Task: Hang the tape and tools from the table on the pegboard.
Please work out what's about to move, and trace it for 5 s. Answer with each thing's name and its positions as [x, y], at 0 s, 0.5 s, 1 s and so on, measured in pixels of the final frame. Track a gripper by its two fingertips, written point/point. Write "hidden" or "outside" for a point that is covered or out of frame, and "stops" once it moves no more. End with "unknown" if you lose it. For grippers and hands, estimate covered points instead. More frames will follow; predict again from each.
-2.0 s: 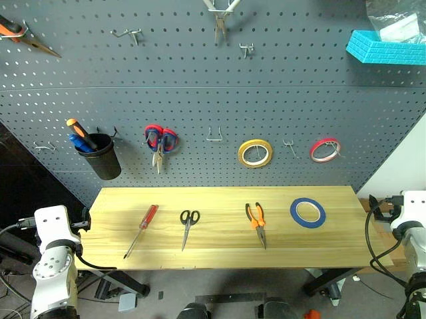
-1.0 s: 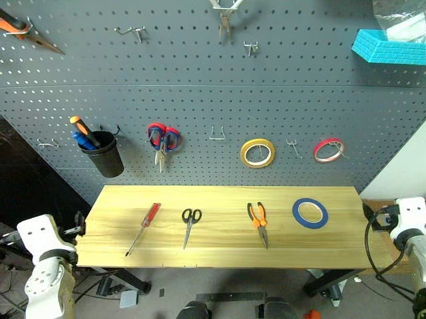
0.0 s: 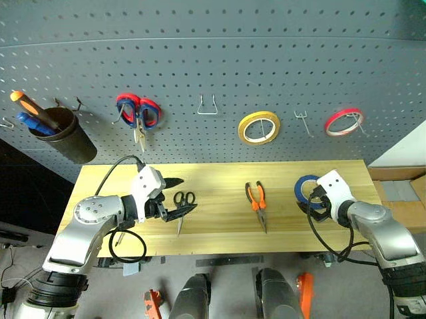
blue tape roll: [312, 192] [311, 186] [309, 185] [323, 175] [315, 138] [309, 120] [288, 120] [284, 118] stops
orange-handled pliers: [258, 203] [256, 198] [255, 197] [254, 195] [251, 194] [250, 194] [250, 194] [248, 194] [245, 194] [244, 193] [236, 181]
small black scissors: [183, 208] [180, 205] [179, 205] [178, 203] [175, 203] [174, 203] [174, 203] [172, 203] stops
red-handled screwdriver: [131, 215] [128, 211] [126, 211] [126, 209] hidden hidden hidden [118, 211] stops
left gripper: [184, 180]/[198, 205] [209, 185]/[217, 215] [212, 183]/[218, 212] [213, 177]/[220, 207] [219, 167]/[227, 196] [214, 159]/[225, 187] [202, 162]/[213, 190] [178, 177]/[184, 205] [170, 175]/[177, 202] [170, 175]/[177, 203] [165, 173]/[175, 199]
right gripper: [297, 202]/[317, 187] [291, 204]/[309, 189] [301, 198]/[307, 194] [306, 193]/[313, 189] [290, 161]/[298, 153] [288, 140]/[294, 132] [274, 170]/[301, 148] [236, 196]/[256, 185] [232, 190]/[250, 187] [232, 189]/[248, 186] [222, 177]/[240, 170]

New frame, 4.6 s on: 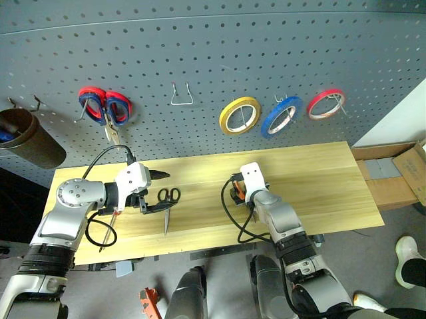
blue tape roll: [282, 117] [283, 117] [284, 117] [286, 117] [286, 117] [289, 117] [289, 117] [288, 116] [288, 116] [291, 116] [293, 116]
orange-handled pliers: [244, 193] [234, 178] [225, 163] [208, 131] [184, 84] [160, 45] [162, 53] [163, 60] [175, 77] [192, 87] [209, 94]
left gripper: [170, 175]/[177, 203] [163, 173]/[175, 198] [157, 171]/[172, 193] [153, 172]/[172, 191] [150, 169]/[171, 186] [148, 165]/[170, 181] [150, 158]/[173, 173] [152, 150]/[176, 166] [156, 144]/[180, 161] [154, 153]/[178, 168] [152, 171]/[175, 183]
right gripper: [232, 189]/[248, 186] [220, 174]/[239, 166] [208, 159]/[230, 147] [188, 127]/[216, 111] [163, 79]/[195, 60] [133, 38]/[170, 16] [135, 47]/[173, 25] [136, 56]/[176, 33] [154, 77]/[189, 54] [179, 81]/[216, 58] [207, 100]/[246, 73]

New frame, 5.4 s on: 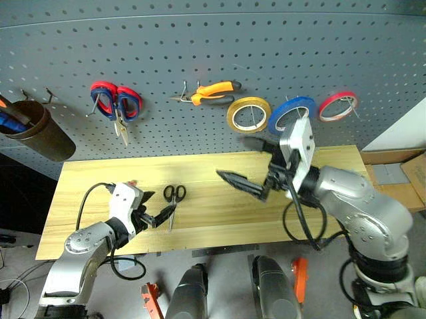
blue tape roll: [292, 116] [294, 116] [296, 117] [296, 118] [298, 118] [301, 119] [304, 120] [308, 121] stops
orange-handled pliers: [210, 94] [213, 94] [216, 94] [216, 94] [218, 94] [220, 94] [223, 94] [228, 95] stops
small black scissors: [174, 202] [175, 201] [176, 201] [172, 200] [162, 196] [146, 173] [125, 143] [128, 140] [113, 128] [120, 124] [126, 122]
red-handled screwdriver: [122, 209] [123, 207] [125, 205] [125, 205] [126, 205] hidden [128, 203] stops
left gripper: [155, 192]/[176, 205] [157, 209]/[180, 211] [163, 205]/[183, 207] [167, 206]/[172, 206] [157, 203]/[162, 203] [142, 180]/[147, 181] [120, 152]/[127, 154] [123, 150]/[130, 152] [110, 138]/[118, 140] [118, 135]/[125, 137] [123, 142]/[133, 144]
right gripper: [216, 171]/[242, 140] [222, 208]/[236, 174] [220, 216]/[234, 183] [222, 213]/[234, 177] [222, 207]/[234, 172] [220, 193]/[234, 156] [225, 187]/[238, 153] [227, 185]/[240, 150] [230, 191]/[242, 156] [224, 172]/[241, 137] [220, 158]/[241, 123]

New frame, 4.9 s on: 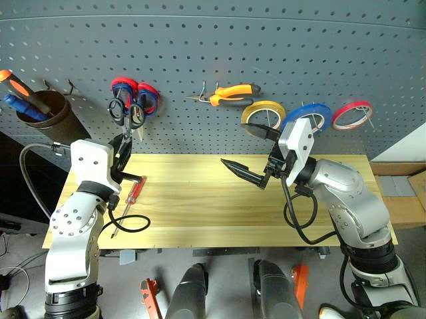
blue tape roll: [307, 122] [305, 121] [300, 120] [297, 119] [294, 117] [298, 118] [302, 119] [304, 119] [302, 119] [297, 118] [297, 118]
orange-handled pliers: [227, 96] [226, 96] [221, 95] [217, 94] [213, 94] [216, 94] [222, 94] [224, 94] [223, 95] [218, 95] [218, 95]
small black scissors: [126, 123] [126, 118] [123, 117] [118, 117] [113, 118] [117, 116] [122, 114] [124, 114] [123, 114] [119, 116] [119, 115]
red-handled screwdriver: [130, 202] [129, 203] [127, 204] [124, 206] [122, 211] [99, 189] [69, 157] [50, 108] [21, 62] [5, 56] [25, 45]
left gripper: [124, 134]/[132, 136] [116, 176]/[139, 173] [111, 189]/[137, 189] [117, 191]/[143, 193] [124, 196]/[135, 197] [99, 175]/[109, 175] [69, 144]/[81, 143] [37, 88]/[55, 88] [6, 29]/[12, 20] outside [8, 3]/[21, 0]
right gripper: [220, 159]/[240, 124] [220, 156]/[242, 119] [219, 168]/[239, 132] [211, 185]/[226, 147] [205, 195]/[216, 154] [204, 191]/[214, 147] [205, 181]/[215, 135] [211, 156]/[224, 111] [212, 155]/[224, 109] stops

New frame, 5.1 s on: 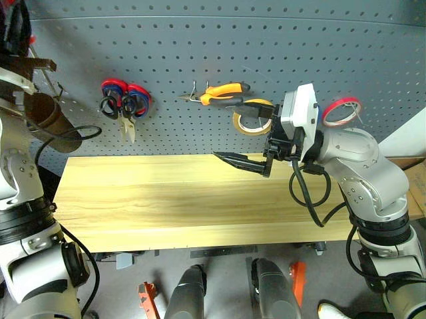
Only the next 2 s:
red-handled screwdriver: [31, 43] [9, 63] [18, 71] [21, 96] [23, 120]
left gripper: [8, 3]/[21, 0] outside [23, 38]/[37, 37] [80, 59]/[103, 67] [136, 80]/[168, 96]
right gripper: [213, 153]/[226, 107] [212, 153]/[224, 107] [212, 153]/[225, 107] [219, 154]/[232, 109] [225, 154]/[238, 111]

